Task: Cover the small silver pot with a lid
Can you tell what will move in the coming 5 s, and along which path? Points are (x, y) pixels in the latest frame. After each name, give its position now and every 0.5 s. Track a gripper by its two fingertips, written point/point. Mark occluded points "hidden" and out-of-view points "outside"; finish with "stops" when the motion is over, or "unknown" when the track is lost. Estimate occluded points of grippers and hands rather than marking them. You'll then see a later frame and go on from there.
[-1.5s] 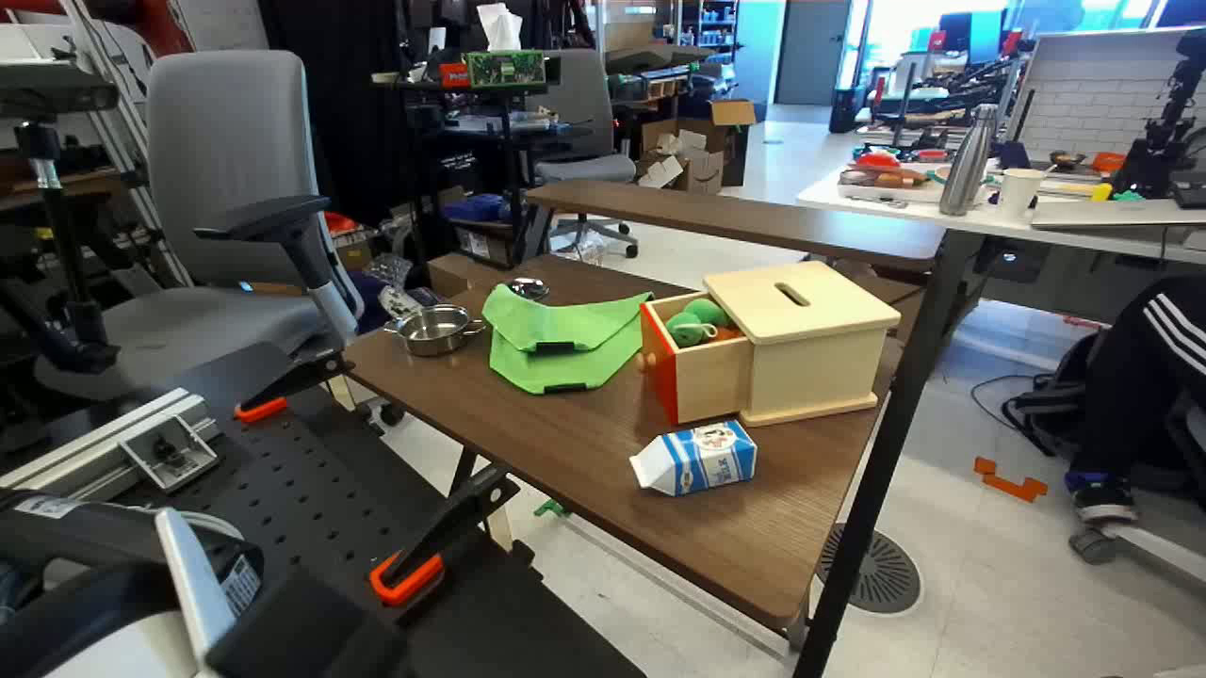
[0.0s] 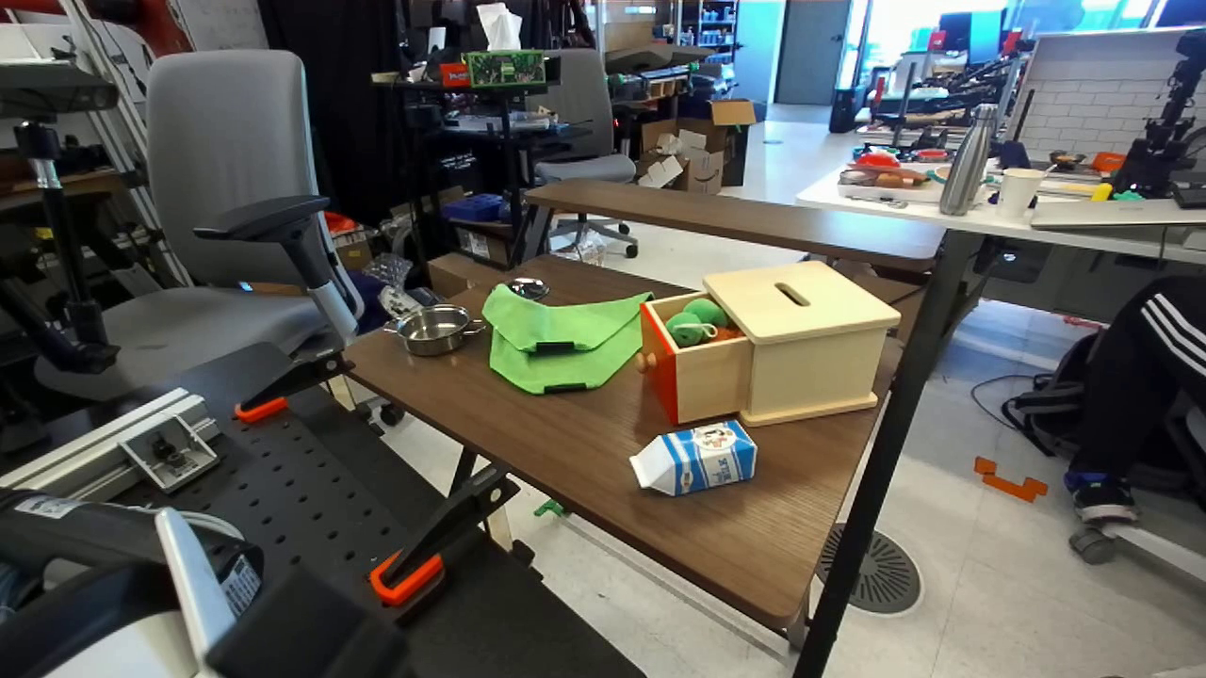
gripper: outside (328, 30)/(275, 36) (377, 152)/(331, 144) (440, 225)/(402, 213) (478, 251)/(444, 240) (502, 263)/(469, 254) (515, 276)/(483, 267) (528, 282)/(496, 273) (529, 291)/(506, 284) (524, 287)/(517, 285) (524, 283)/(517, 281)

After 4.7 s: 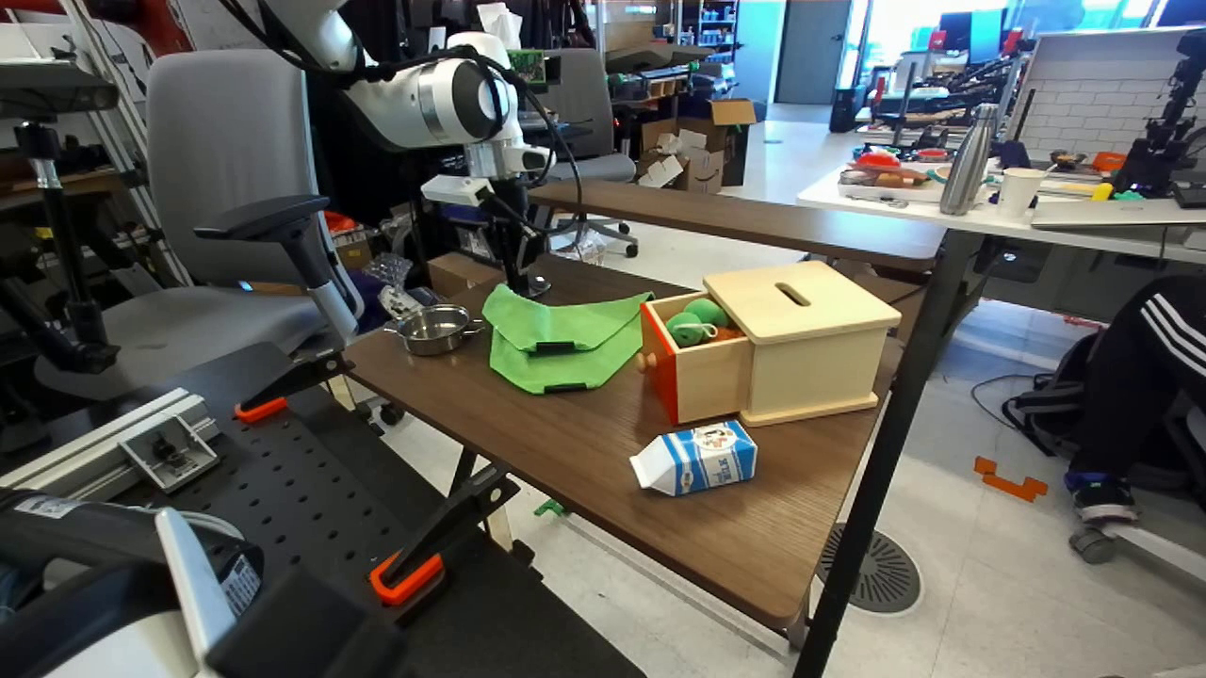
small silver pot lid: (526, 286) (520, 272) (481, 241) (430, 252) (407, 298) (402, 314) (410, 318) (421, 322) stops
gripper: (525, 287)/(518, 285) (521, 274)/(514, 273) (490, 237)/(481, 236) (447, 246)/(437, 245) (413, 298)/(402, 296) (408, 314)/(397, 312) (417, 319)/(407, 316) (428, 320)/(418, 318) stops

